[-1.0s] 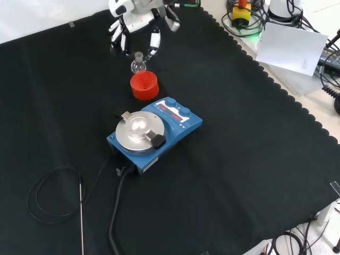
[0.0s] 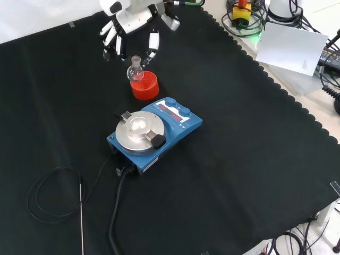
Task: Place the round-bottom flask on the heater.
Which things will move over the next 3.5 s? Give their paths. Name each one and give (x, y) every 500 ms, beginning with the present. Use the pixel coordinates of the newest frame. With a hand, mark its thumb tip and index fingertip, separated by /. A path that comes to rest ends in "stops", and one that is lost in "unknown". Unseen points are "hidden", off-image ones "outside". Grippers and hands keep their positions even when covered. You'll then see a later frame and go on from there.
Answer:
round-bottom glass flask: (135, 70) (139, 92) (141, 104) (142, 116) (141, 118) (140, 120) (138, 121) (137, 121)
white robot hand: (142, 65)/(126, 61) (148, 86)/(132, 85) (150, 97)/(134, 97) (152, 108)/(135, 109) (150, 110)/(134, 111) (148, 112)/(132, 113) (144, 111)/(123, 113) (141, 109)/(113, 113)

